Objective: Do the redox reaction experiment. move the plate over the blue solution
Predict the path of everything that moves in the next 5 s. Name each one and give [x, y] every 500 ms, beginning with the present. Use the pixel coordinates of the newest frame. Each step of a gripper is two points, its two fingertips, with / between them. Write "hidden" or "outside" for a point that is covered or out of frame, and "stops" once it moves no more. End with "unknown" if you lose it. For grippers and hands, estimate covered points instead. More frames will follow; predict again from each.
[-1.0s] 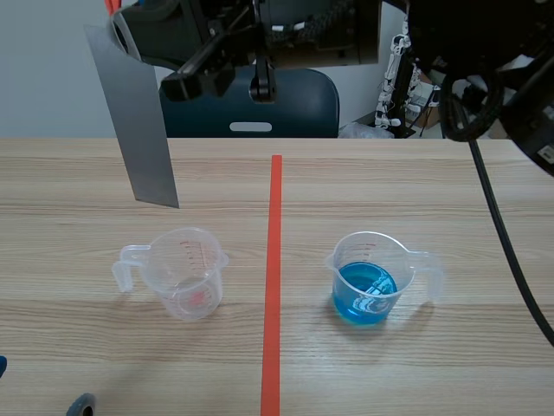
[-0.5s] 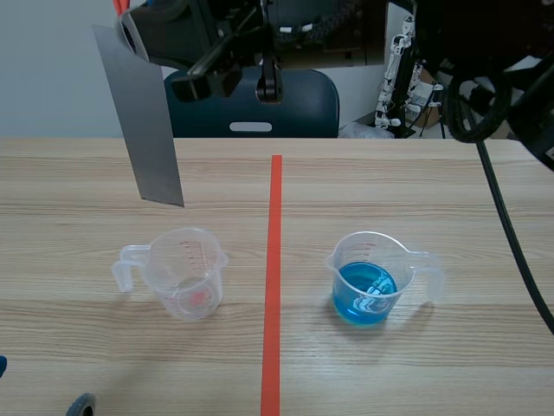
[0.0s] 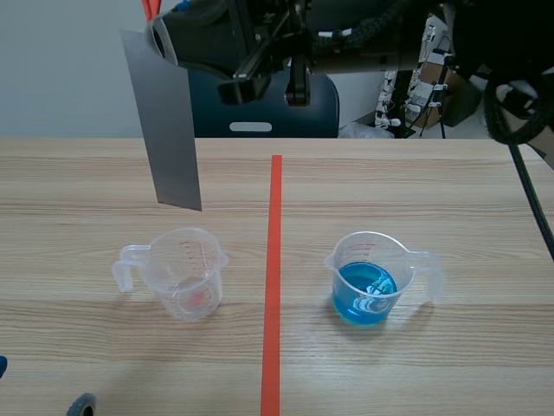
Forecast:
metal plate with orange tab: [165, 113] [244, 124] [345, 125] [414, 117] [426, 118] [437, 119] [421, 131] [417, 126] [413, 127] [408, 132] [408, 134]
robot's left gripper: outside/[67, 391] outside/[68, 400] outside outside outside [54, 221]/[54, 221] [146, 213]/[146, 213] [226, 201]/[226, 201] [258, 195]/[258, 195] [281, 209]/[281, 209] [285, 212]/[285, 212]
robot's right gripper: [162, 37]/[163, 36] [249, 46]/[249, 45] [362, 64]/[363, 63] [468, 40]/[468, 39] [511, 34]/[511, 33] [487, 47]/[487, 46] [456, 69]/[456, 68] [455, 55]/[455, 54] [449, 62]/[449, 62] [443, 69]/[443, 68] [443, 69]/[443, 68]

